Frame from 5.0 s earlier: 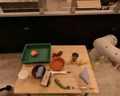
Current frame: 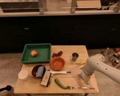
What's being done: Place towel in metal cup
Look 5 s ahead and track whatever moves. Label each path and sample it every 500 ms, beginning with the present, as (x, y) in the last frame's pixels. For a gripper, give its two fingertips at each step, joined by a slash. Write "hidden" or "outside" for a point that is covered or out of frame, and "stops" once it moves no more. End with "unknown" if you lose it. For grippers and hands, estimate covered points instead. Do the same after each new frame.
robot's right gripper: (85, 83)/(81, 71) (86, 85)/(81, 72) (85, 83)/(81, 73) (85, 85)/(80, 73) (85, 82)/(82, 75) (85, 84)/(82, 75) (87, 85)/(82, 71) (87, 84)/(83, 71) (88, 84)/(83, 71) (88, 84)/(84, 71) (87, 84)/(84, 73)

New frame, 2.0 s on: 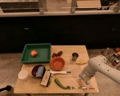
folded grey-blue towel: (85, 75) (85, 75) (85, 75) (85, 75) (85, 75) (85, 75) (85, 75) (84, 75) (84, 74) (83, 73) (82, 72)
robot's right gripper: (85, 82)/(82, 75) (85, 84)/(82, 75) (87, 85)/(82, 71) (87, 84)/(83, 71) (88, 84)/(83, 71) (88, 84)/(84, 71) (87, 84)/(84, 73) (87, 80)/(86, 77) (87, 80)/(87, 78) (88, 77)/(88, 76) (86, 74)/(86, 73)

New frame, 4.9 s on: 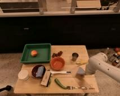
folded grey-blue towel: (82, 72) (81, 71) (79, 70) (78, 68) (77, 67) (75, 66) (74, 65) (74, 63) (74, 61) (74, 59) (74, 56)
robot's right gripper: (87, 75)/(87, 74) (86, 73)/(86, 71) (84, 70)/(84, 69) (82, 69)/(82, 67) (80, 67)/(80, 66) (79, 66)/(78, 65) (78, 66)/(77, 64) (79, 64)/(78, 63) (79, 61)/(78, 60) (79, 58)/(79, 57) (79, 56)/(78, 55)

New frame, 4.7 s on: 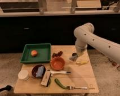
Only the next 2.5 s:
folded grey-blue towel: (74, 58) (74, 55) (75, 53) (76, 52) (76, 53) (76, 54)
robot's right gripper: (79, 57)/(78, 56) (79, 55)/(78, 54) (80, 52)/(79, 51) (81, 52)/(80, 51) (81, 52)/(80, 51) (80, 53)/(80, 52)

